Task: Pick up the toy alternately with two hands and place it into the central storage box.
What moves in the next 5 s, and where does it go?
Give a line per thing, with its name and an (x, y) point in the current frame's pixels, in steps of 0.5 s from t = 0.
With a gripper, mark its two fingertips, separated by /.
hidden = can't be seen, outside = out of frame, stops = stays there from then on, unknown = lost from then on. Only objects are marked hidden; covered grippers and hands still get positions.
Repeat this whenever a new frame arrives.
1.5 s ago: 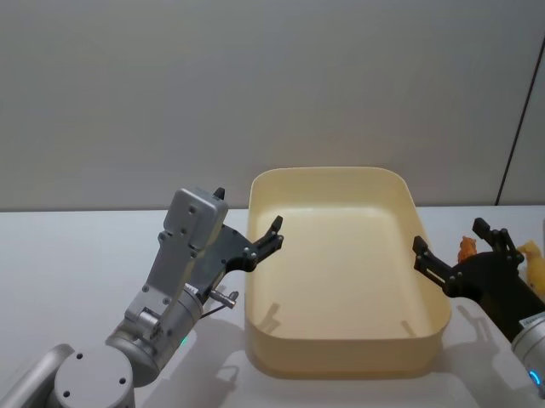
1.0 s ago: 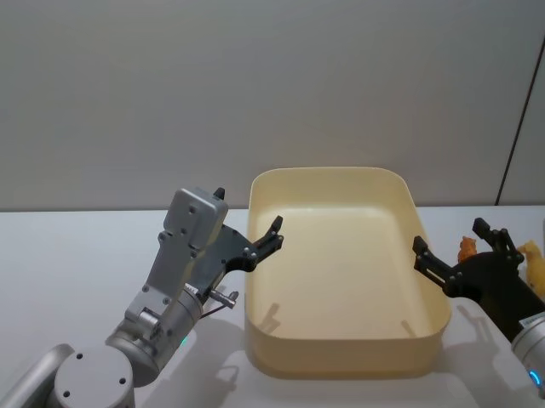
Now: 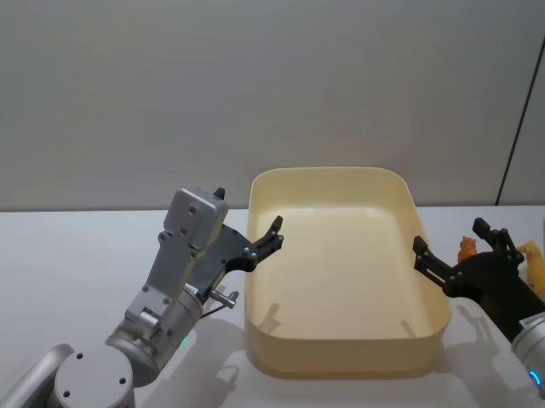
orange toy tiger: (473, 269) (473, 269) (473, 269) (473, 269) (473, 269) (473, 269) (472, 269) (470, 268) (477, 255) (481, 234) (452, 174)
robot's right gripper: (418, 238)/(475, 220) (418, 238)/(475, 220) (452, 245)/(510, 229) (484, 259)/(543, 245) (481, 265)/(538, 253) (465, 270)/(519, 259) (444, 268)/(493, 257) (446, 265)/(476, 258) (457, 262)/(473, 258) (466, 232)/(483, 227) (436, 172)/(452, 166)

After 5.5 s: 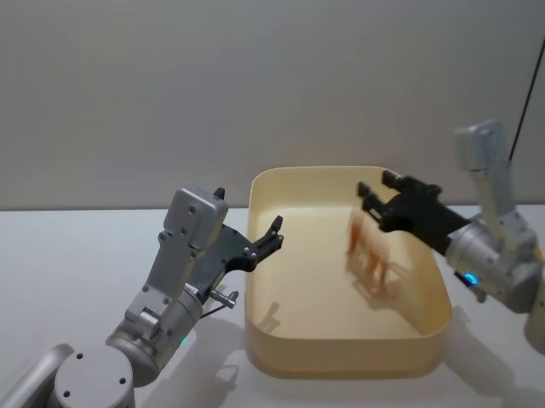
orange toy tiger: (369, 248) (330, 249) stops
tan toy cow: (538, 273) (538, 273) hidden (538, 273) (538, 273) (538, 273) (538, 273) (531, 272) (525, 261) (500, 217) (437, 177)
robot's right gripper: (362, 183)/(382, 174) (326, 198)/(363, 179) (384, 186)/(431, 167) (473, 197)/(528, 184) (529, 237)/outside (538, 258)/outside (512, 272)/outside (510, 275)/(540, 270) (511, 265)/(529, 261) (485, 220)/(503, 215) (424, 181)/(440, 175)

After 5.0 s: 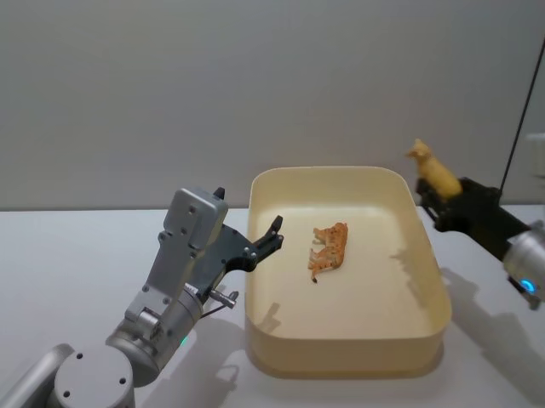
tan toy cow: (437, 177) (372, 235) (319, 281) stops
robot's left gripper: (219, 193)/(273, 220) (219, 193)/(273, 220) (219, 193)/(273, 220) (219, 193)/(273, 220) (205, 200)/(261, 224) (159, 231)/(215, 249) (153, 249)/(203, 271) (144, 260)/(188, 283) (144, 264)/(184, 286) (160, 264)/(198, 287) (165, 264)/(203, 287)
robot's right gripper: (424, 181)/(440, 175) (342, 173)/(367, 161) (327, 173)/(367, 154) (400, 167)/(445, 150) (451, 164)/(501, 149) (467, 164)/(518, 148) (471, 163)/(523, 147) stops

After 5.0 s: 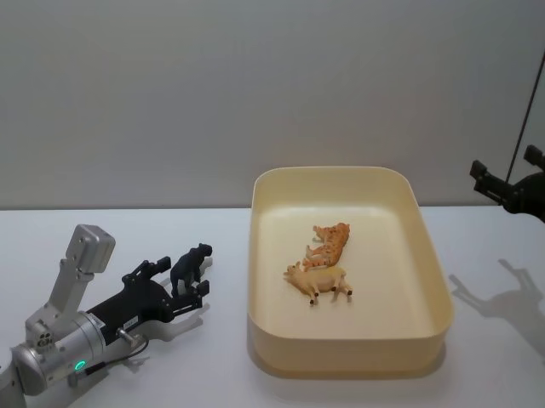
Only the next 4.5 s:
black toy animal: (187, 266) (187, 266) (187, 266) (193, 268) (196, 263) (192, 229) (215, 180) (253, 163) (300, 195) (283, 251)
robot's left gripper: (165, 264)/(203, 287) (170, 260)/(207, 283) (174, 259)/(207, 278) (183, 263)/(199, 273) (184, 264)/(196, 271) (172, 222)/(185, 229) (188, 166)/(201, 173) (238, 154)/(249, 165) (293, 170)/(301, 184) (315, 169)/(330, 204)

